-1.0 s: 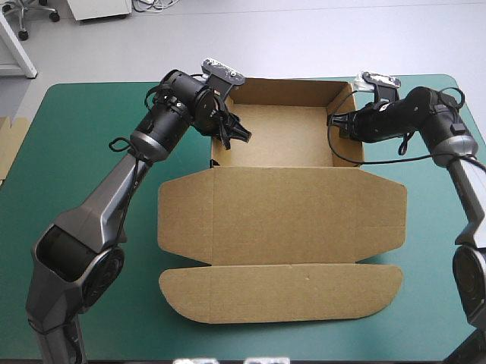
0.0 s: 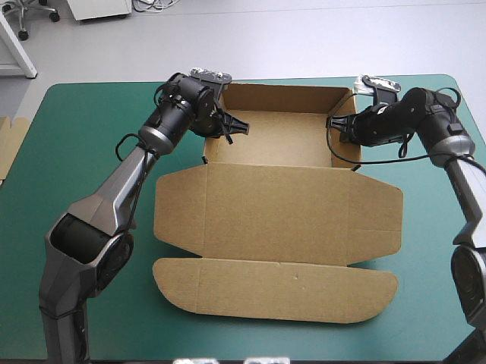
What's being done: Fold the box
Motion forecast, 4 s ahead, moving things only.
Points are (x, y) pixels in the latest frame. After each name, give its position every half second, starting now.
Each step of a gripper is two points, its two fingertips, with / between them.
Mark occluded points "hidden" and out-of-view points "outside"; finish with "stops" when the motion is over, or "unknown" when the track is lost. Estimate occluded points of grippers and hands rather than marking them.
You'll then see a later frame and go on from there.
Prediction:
brown cardboard box: (278, 207) (265, 211) (269, 208) (268, 212) (265, 216) (262, 216) (261, 217) (265, 218) (270, 219)
left gripper: (216, 135)/(221, 136) (204, 138)/(209, 138) (207, 141)/(212, 141) (208, 146)/(214, 147) (208, 149)/(214, 150) (206, 149)/(211, 150) (203, 149)/(212, 151) (196, 148)/(218, 151) (190, 147)/(224, 151)
right gripper: (336, 140)/(342, 140) (324, 144)/(330, 144) (322, 142)/(328, 141) (319, 146)/(325, 145) (318, 149)/(324, 148) (316, 149)/(322, 149) (315, 150)/(322, 149) (315, 147)/(330, 146) (315, 145)/(338, 142)

